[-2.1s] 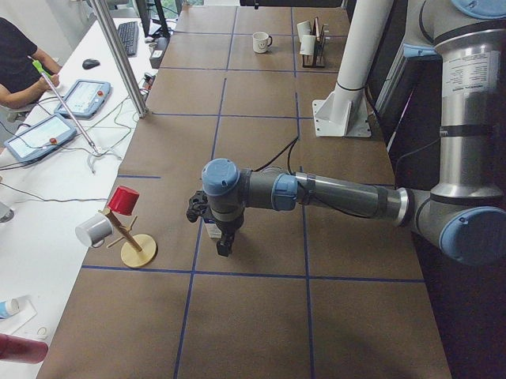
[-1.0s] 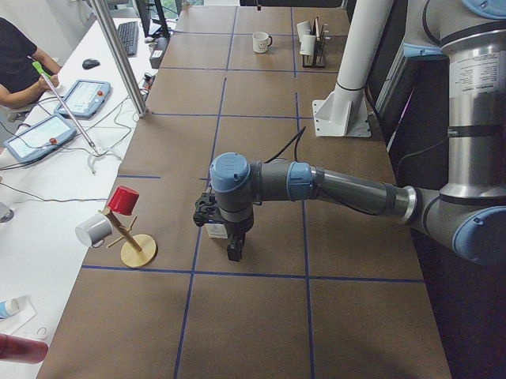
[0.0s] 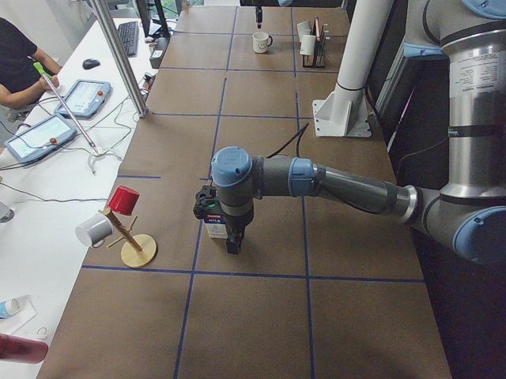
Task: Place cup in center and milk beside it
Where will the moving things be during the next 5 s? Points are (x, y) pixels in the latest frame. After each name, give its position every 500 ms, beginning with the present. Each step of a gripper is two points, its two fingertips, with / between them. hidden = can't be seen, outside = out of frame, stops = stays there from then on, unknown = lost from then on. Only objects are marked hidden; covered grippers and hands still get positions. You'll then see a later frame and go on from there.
white mug with dark handle: (262, 43) (262, 43) (261, 43) (256, 62) (250, 80) (246, 96) (244, 107) stops
left gripper: (232, 253)/(235, 249) (232, 251)/(234, 246) (231, 248)/(233, 243) (232, 246)/(235, 241) (233, 244)/(236, 239) (235, 244)/(237, 239) (235, 243)/(238, 238) (226, 230)/(229, 226) (216, 217)/(219, 213) (209, 207)/(211, 202) (209, 204)/(211, 199)
right gripper: (259, 28)/(259, 26) (260, 33)/(260, 31) (261, 39)/(261, 36) (255, 56)/(255, 54) (249, 74)/(249, 71) (245, 89)/(245, 86) (243, 98)/(243, 95) (238, 82)/(239, 80) (238, 67)/(239, 65) (242, 57)/(243, 54) (244, 56)/(245, 53)

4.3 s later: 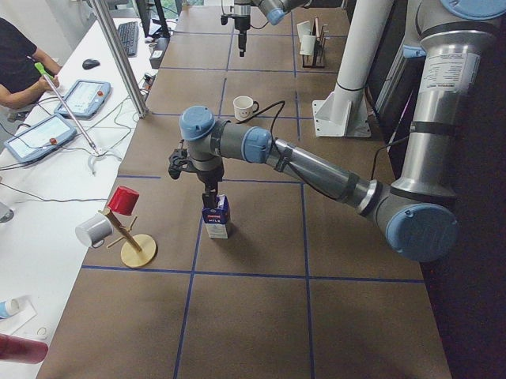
blue and white milk carton: (216, 217) (216, 213) (215, 208) (218, 195) (230, 151) (239, 115) (240, 111) stops
left gripper: (209, 208)/(211, 204) (209, 205)/(211, 200) (209, 202)/(212, 196) (212, 189)/(215, 184) (227, 141)/(228, 136) (239, 102)/(239, 98) (240, 99)/(241, 95) (241, 97)/(242, 94) (236, 117)/(237, 114) (232, 136)/(232, 133) (226, 167)/(227, 164)
right gripper: (241, 57)/(242, 54) (243, 56)/(244, 54) (245, 55)/(246, 53) (247, 54)/(248, 52) (249, 52)/(249, 50) (250, 51)/(251, 48) (250, 51)/(251, 48) (250, 50)/(251, 48) (247, 36)/(248, 33) (245, 21)/(245, 19) (244, 13)/(244, 11)

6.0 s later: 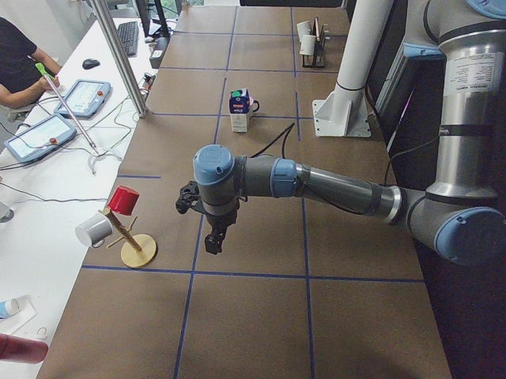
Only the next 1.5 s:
left gripper: (211, 254)/(216, 250) (213, 259)/(218, 254) (215, 263)/(219, 259) (216, 267)/(221, 263)

